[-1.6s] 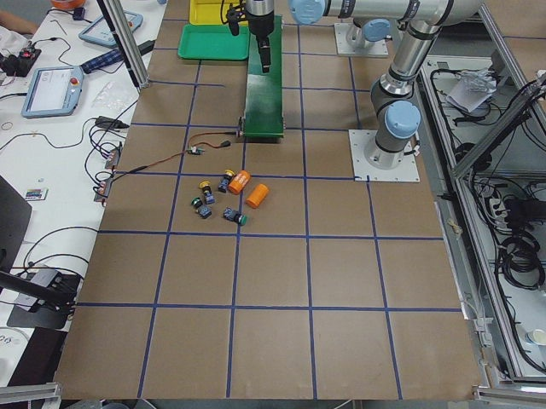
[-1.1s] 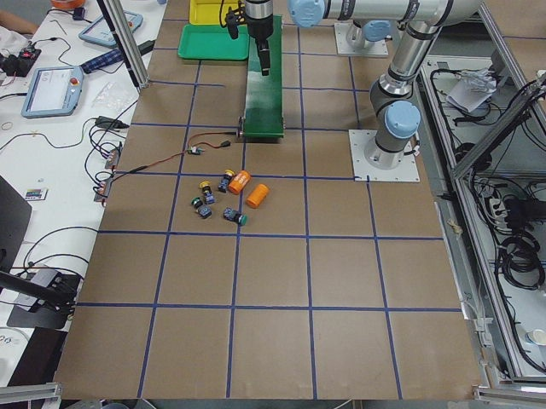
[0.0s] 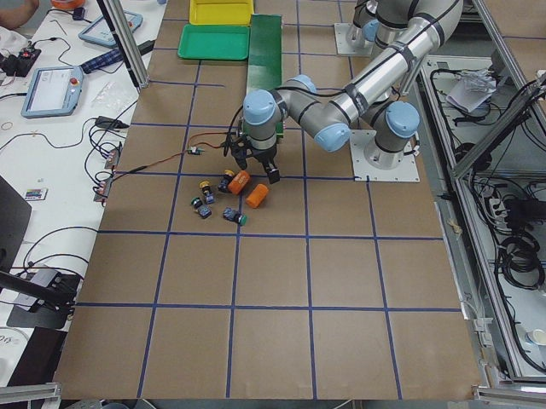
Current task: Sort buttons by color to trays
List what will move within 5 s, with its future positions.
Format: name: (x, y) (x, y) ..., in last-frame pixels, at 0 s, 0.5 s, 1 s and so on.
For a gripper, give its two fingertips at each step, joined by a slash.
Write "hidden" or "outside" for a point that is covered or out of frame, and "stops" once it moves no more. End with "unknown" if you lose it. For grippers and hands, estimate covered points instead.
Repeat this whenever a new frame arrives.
plain orange cylinder: (257, 195) (257, 195) (257, 196) (257, 197) (257, 198) (257, 189) (255, 163) (252, 138) (253, 119) (259, 113) hidden
robot's left gripper: (273, 181)/(262, 161) (270, 195)/(258, 176) (269, 202)/(256, 185) (269, 205)/(256, 188) (266, 206)/(257, 193) (262, 200)/(255, 191) (260, 176)/(251, 167) (256, 138)/(247, 132) (261, 119)/(251, 114) (267, 115)/(257, 111) (272, 111)/(252, 104)

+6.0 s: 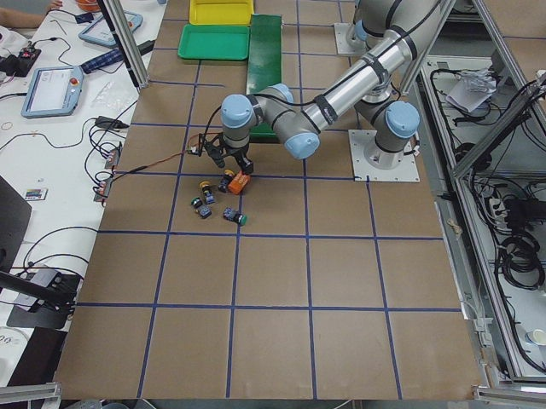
plain orange cylinder: hidden (261, 98) (261, 95) (261, 92) (261, 89) (262, 85) (262, 82) (262, 79) (263, 76) (262, 72) (262, 69)
green push button: (235, 216) (235, 216) (235, 216) (235, 216) (236, 209) (237, 198) (239, 187) (246, 152) (253, 119) (255, 115) (258, 112)
robot's left gripper: (245, 173)/(231, 155) (245, 216)/(240, 193) (238, 229)/(242, 205) (237, 226)/(241, 204) (235, 223)/(239, 208) (240, 214)/(241, 204) (239, 192)/(240, 182) (247, 157)/(252, 149) (251, 124)/(259, 120) (255, 117)/(264, 115) (257, 110)/(267, 108)
robot's right gripper: outside outside outside (283, 7)/outside (286, 12)/(274, 6) (287, 12)/(270, 11) (280, 17)/(262, 17) (273, 23)/(255, 21) (274, 29)/(256, 27) (278, 32)/(260, 31) (278, 33)/(261, 32)

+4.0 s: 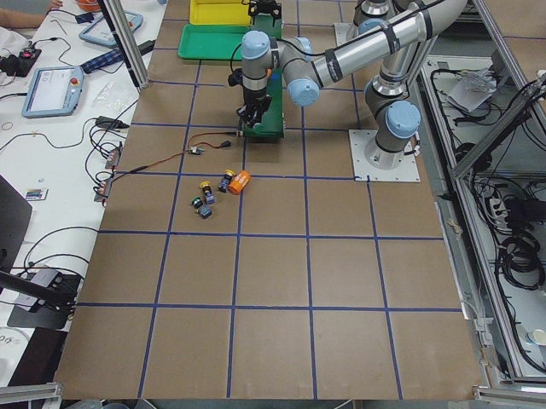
plain orange cylinder: (263, 76) (262, 73) (262, 70) (262, 67) (262, 64) (263, 61) (263, 58) (263, 55) (263, 53) (263, 50) (264, 48)
orange cylinder with white print: (239, 181) (239, 181) (239, 181) (239, 181) (239, 181) (239, 181) (239, 182) (239, 183) (239, 179) (241, 166) (243, 154)
green push button: (253, 119) (255, 116) (258, 112) (259, 109) hidden hidden (260, 100) (260, 97) (260, 95) hidden hidden
robot's left gripper: (251, 126)/(259, 122) (255, 117)/(263, 115) (257, 111)/(266, 109) (252, 103)/(271, 99) (246, 138)/(262, 126) (243, 176)/(249, 156) (248, 189)/(241, 168) (250, 189)/(237, 172) (249, 191)/(236, 174) (246, 187)/(239, 178) (250, 157)/(242, 149)

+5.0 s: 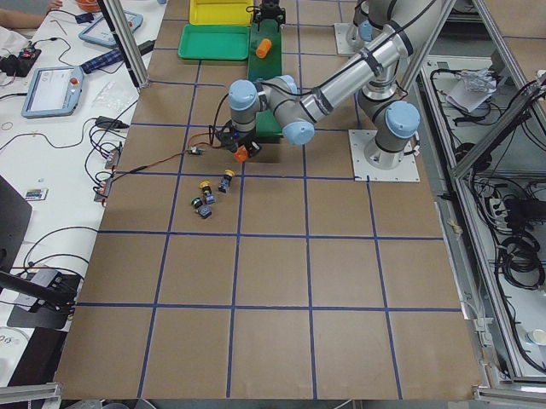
plain orange cylinder: (264, 48) hidden hidden hidden hidden (265, 35) (266, 33) (267, 31) (268, 29) stops
orange cylinder with white print: (243, 153) (249, 137) (256, 122) (260, 111) hidden hidden hidden (261, 94) hidden hidden hidden
green push button: hidden hidden hidden hidden hidden (261, 72) (261, 69) (262, 67) (262, 64) (262, 61) (262, 59)
yellow push button: (226, 181) (226, 181) (226, 181) (226, 181) (226, 181) (226, 181) (226, 181) (226, 181) (233, 168) (244, 148) (254, 130)
robot's left gripper: (251, 152)/(242, 144) (258, 120)/(248, 115) (265, 113)/(251, 107) (263, 113)/(245, 103) (243, 156)/(230, 139) (231, 183)/(221, 165) (229, 194)/(217, 177) (229, 194)/(217, 179) (227, 188)/(221, 182) (239, 169)/(233, 164) (258, 128)/(252, 124)

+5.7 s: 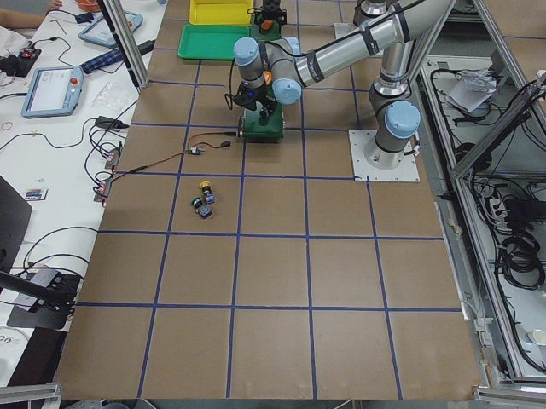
plain orange cylinder: (268, 22) hidden hidden hidden hidden hidden hidden hidden (282, 11) stops
orange cylinder with white print: (264, 79) (264, 77) (264, 74) (264, 72) (264, 69) (264, 66) (264, 64) (264, 61) (264, 59) (264, 55) hidden
yellow push button: (265, 109) (266, 105) (267, 101) (267, 97) (267, 94) (267, 91) (267, 88) (267, 85) (267, 82) (267, 78) hidden
yellow push button: (207, 193) (207, 193) (207, 193) (207, 193) (207, 193) (207, 193) (207, 192) (207, 191) (208, 188) (218, 157) (234, 140)
robot's left gripper: (270, 113)/(256, 108) (261, 124)/(242, 114) (252, 172)/(231, 159) (242, 190)/(218, 185) (223, 194)/(198, 194) (214, 189)/(190, 190) (218, 189)/(198, 190) (218, 190)/(204, 190) (216, 185)/(208, 185) (227, 156)/(218, 155) (253, 113)/(245, 112)

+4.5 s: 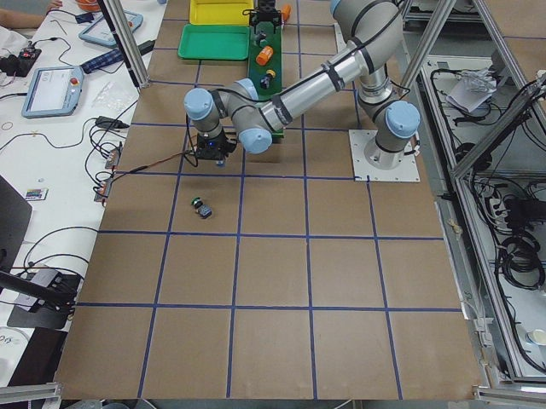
orange cylinder with white print: (264, 55) hidden hidden hidden hidden (265, 42) (265, 40) (265, 38) (265, 36) (267, 34) (268, 32)
green push button: (261, 38) (260, 36) (260, 33) (257, 33) (250, 36) (242, 40) stops
yellow push button: (267, 78) hidden hidden hidden hidden (268, 64) (268, 62) (268, 60) (268, 57) (268, 54) (268, 52)
yellow push button: (218, 157) (234, 140) (249, 123) (260, 111) hidden hidden hidden hidden (261, 95) (261, 92) (262, 89)
robot's left gripper: (227, 156)/(219, 155) (253, 113)/(245, 112) (264, 112)/(257, 112) (266, 108)/(250, 108) (247, 137)/(224, 134) (229, 174)/(204, 169) (209, 201)/(183, 195) (208, 209)/(182, 207) (218, 207)/(193, 211) (217, 211)/(193, 216) (210, 207)/(194, 211)
robot's right gripper: (275, 35)/(257, 35) (274, 36)/(257, 36) (270, 38)/(261, 38) (259, 33)/(253, 33) (246, 34)/(240, 34) (244, 39)/(235, 39) (248, 34)/(231, 33) (256, 27)/(239, 27) (268, 25)/(251, 25) (277, 29)/(260, 29) (279, 32)/(263, 32)

